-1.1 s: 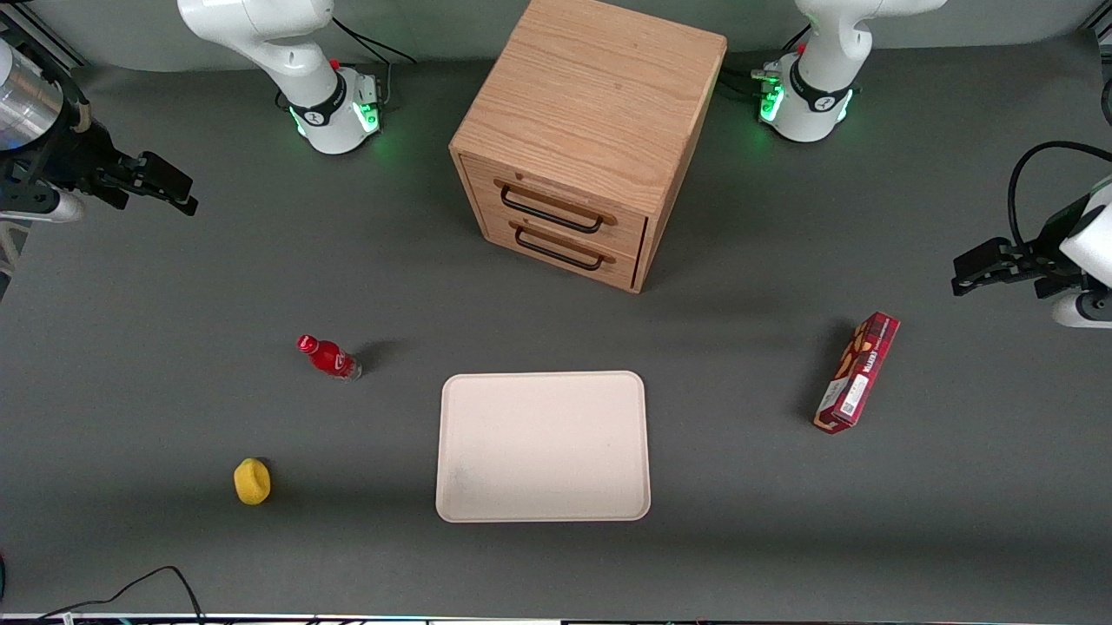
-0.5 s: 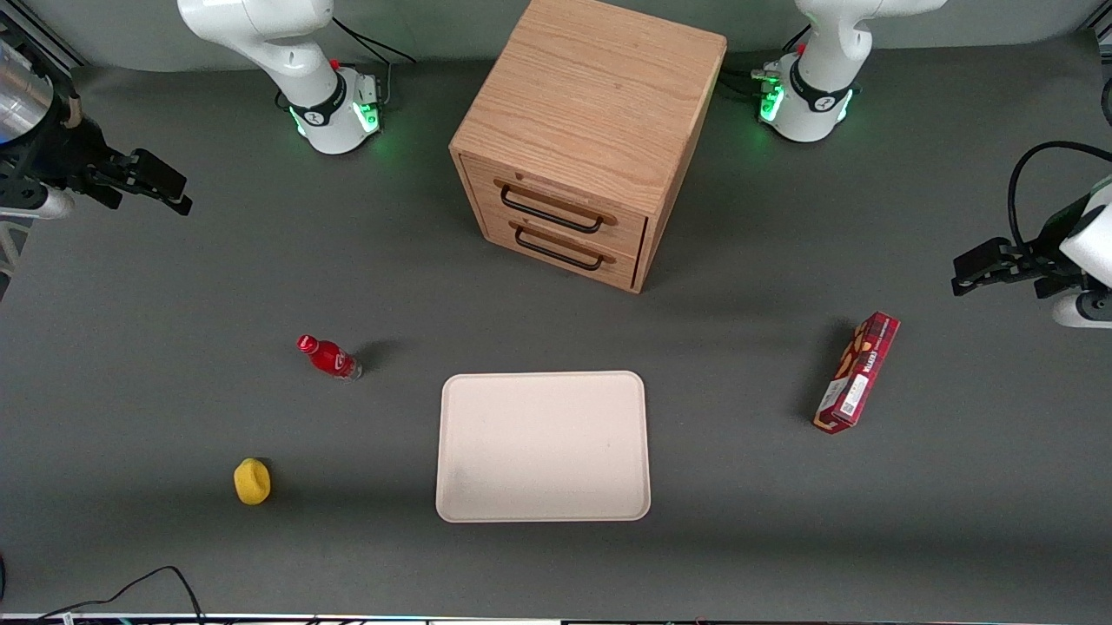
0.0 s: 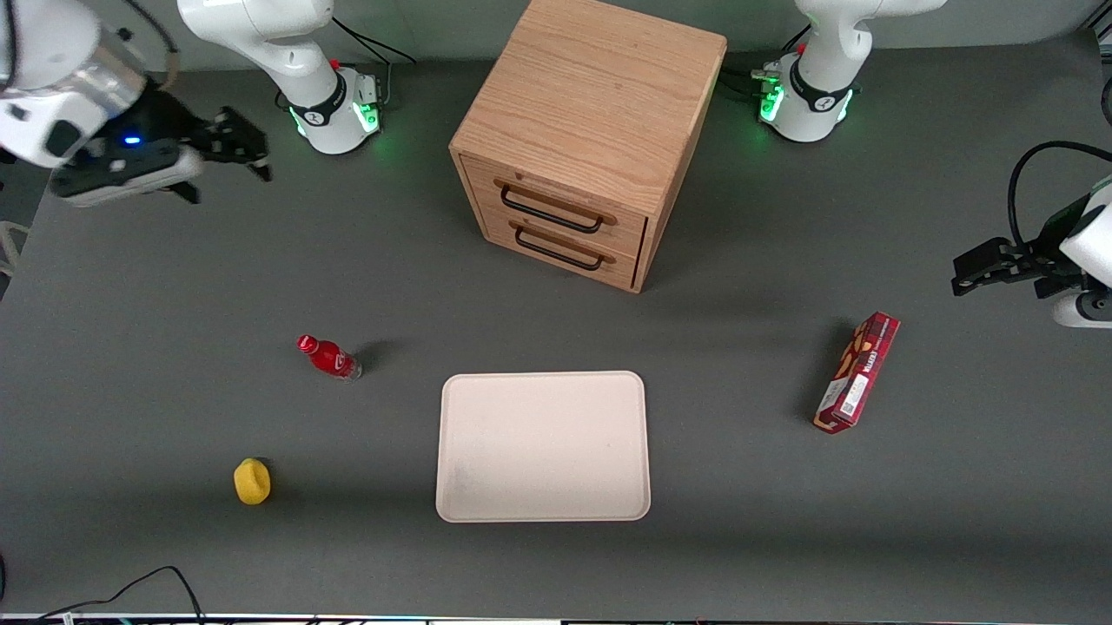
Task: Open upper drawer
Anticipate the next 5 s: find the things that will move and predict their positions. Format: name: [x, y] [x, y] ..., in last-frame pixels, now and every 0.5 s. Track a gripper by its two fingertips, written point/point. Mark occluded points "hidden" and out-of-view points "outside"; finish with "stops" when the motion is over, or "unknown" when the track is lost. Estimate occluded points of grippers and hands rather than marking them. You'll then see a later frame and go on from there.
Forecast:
upper wooden drawer with black handle: [579, 149] [579, 149] [579, 149] [579, 149] [575, 156] [571, 165] [568, 173] [554, 204] [540, 236] [529, 259] [520, 276]
gripper: [197, 198]/[264, 178] [377, 200]/[417, 148] [484, 252]/[507, 200] [526, 253]/[546, 202] [539, 253]/[558, 203] [543, 266]/[563, 217] [534, 289]/[555, 240] [511, 334]/[534, 286] [484, 363]/[510, 315] [467, 389]/[495, 342] [443, 413]/[473, 362]

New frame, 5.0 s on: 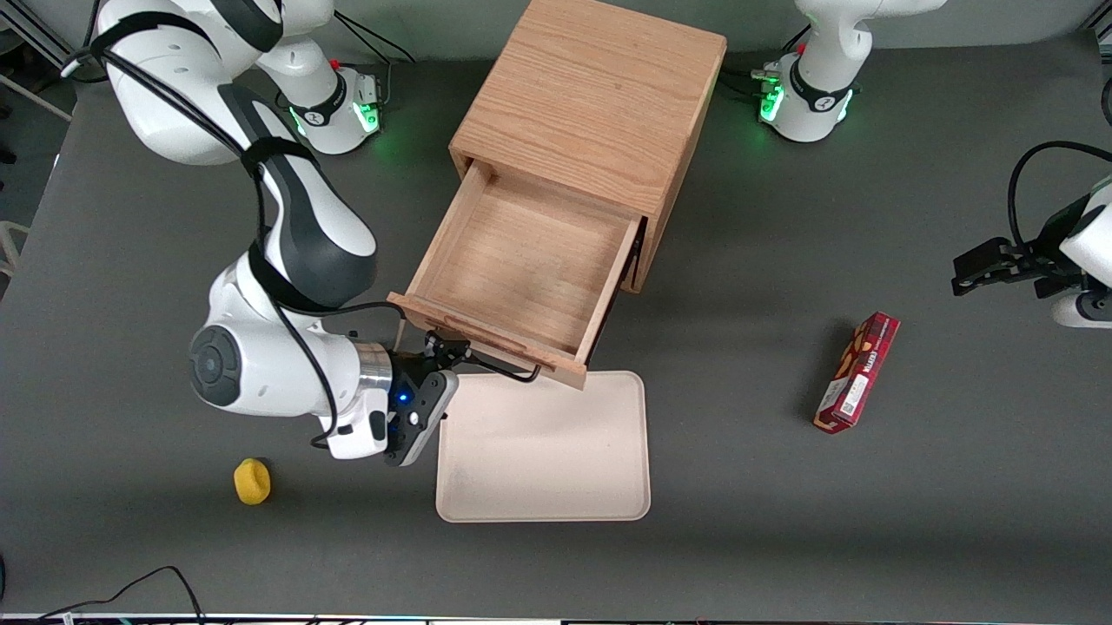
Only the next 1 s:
gripper: [444, 412]/[474, 362] [378, 380]/[423, 325] [159, 258]/[230, 233]

